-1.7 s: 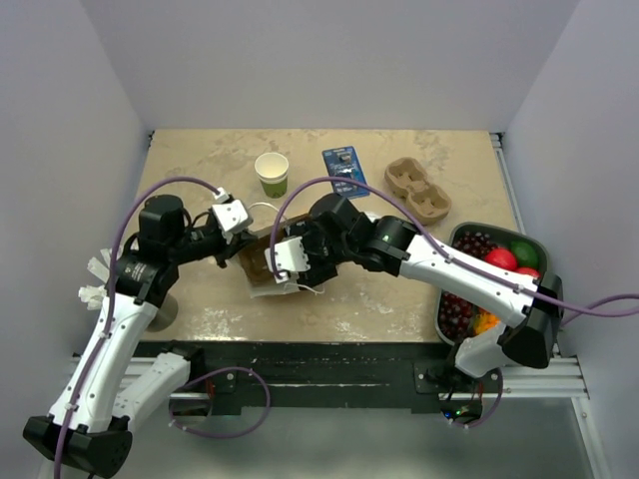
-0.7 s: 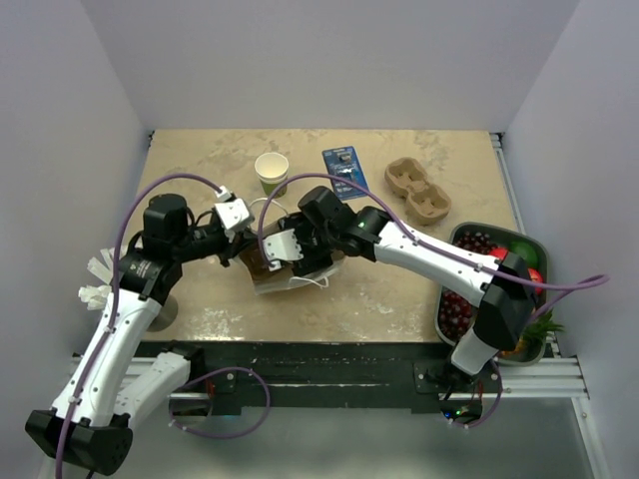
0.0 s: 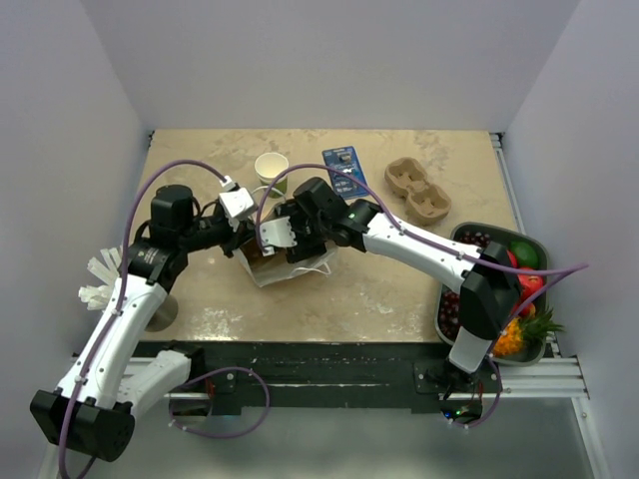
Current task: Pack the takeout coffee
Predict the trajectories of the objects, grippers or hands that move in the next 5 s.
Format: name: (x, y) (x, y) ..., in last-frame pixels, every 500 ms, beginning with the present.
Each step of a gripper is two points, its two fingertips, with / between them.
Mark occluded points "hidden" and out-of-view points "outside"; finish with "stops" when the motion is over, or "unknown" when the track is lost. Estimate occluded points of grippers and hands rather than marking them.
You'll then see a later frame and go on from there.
brown paper bag: (286, 245) (286, 243) (285, 241) (285, 240) (283, 234) (287, 236) (292, 245) (293, 260) (281, 259) (274, 263) (274, 263)
robot's left gripper: (263, 230)/(263, 230) (264, 227)/(264, 227) (267, 225)/(267, 225) (265, 226)/(265, 226) (260, 221)/(260, 221) (260, 221)/(260, 221) (266, 219)/(266, 219) (265, 222)/(265, 222) (256, 233)/(256, 233) (241, 229)/(252, 242) (187, 170)/(216, 197)
robot's right gripper: (302, 243)/(295, 215) (305, 241)/(297, 212) (308, 237)/(301, 209) (303, 237)/(296, 209) (300, 238)/(293, 210) (302, 237)/(295, 208) (309, 240)/(303, 202) (298, 225)/(300, 183) (281, 178)/(298, 134) (313, 135)/(340, 109) (305, 138)/(331, 115)

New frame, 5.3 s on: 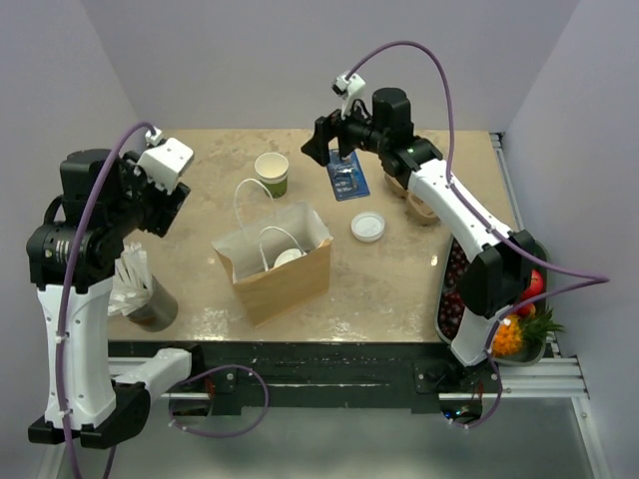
white wrapped straw: (122, 279) hidden (122, 279) (122, 279) (122, 279) (122, 279) (122, 279) (122, 279) (122, 279) (123, 277) (168, 223)
robot's left gripper: (146, 189)/(173, 206) (141, 230)/(158, 240) (136, 199)/(162, 208) (96, 85)/(140, 94) (136, 94)/(178, 124) (169, 133)/(202, 166) (179, 141)/(209, 173) (187, 143)/(215, 175) (191, 145)/(218, 177) (179, 128)/(210, 159) (99, 77)/(156, 110)
robot's right gripper: (302, 149)/(326, 130) (299, 172)/(318, 156) (288, 169)/(298, 154) (194, 234)/(198, 211) (144, 282)/(153, 260) (131, 294)/(138, 274) (124, 289)/(128, 276) (121, 289)/(124, 278) (124, 289)/(124, 287) (119, 270)/(120, 269) (124, 222)/(124, 222)

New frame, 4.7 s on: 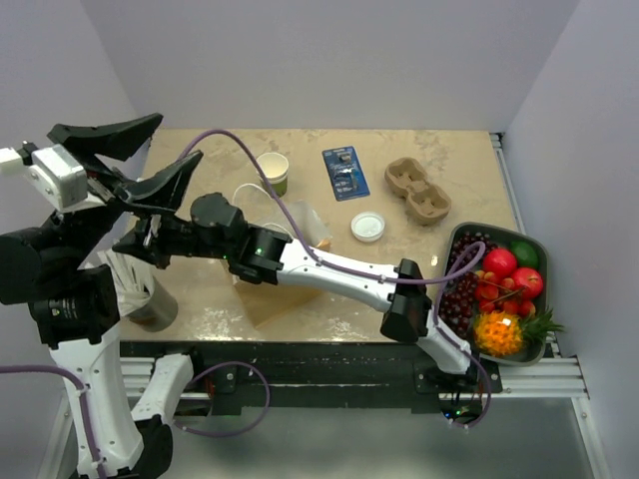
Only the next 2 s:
white wrapped straw: (125, 271) (198, 189) (272, 145) (302, 180) (301, 251)
robot's left gripper: (160, 111)/(197, 145) (42, 54)/(117, 80) (90, 64)/(145, 80) (115, 73)/(164, 90) (120, 76)/(168, 94)
robot's right gripper: (114, 246)/(114, 245) (163, 180)/(163, 180) (281, 116)/(281, 116) (300, 168)/(301, 167) (275, 204)/(291, 163)

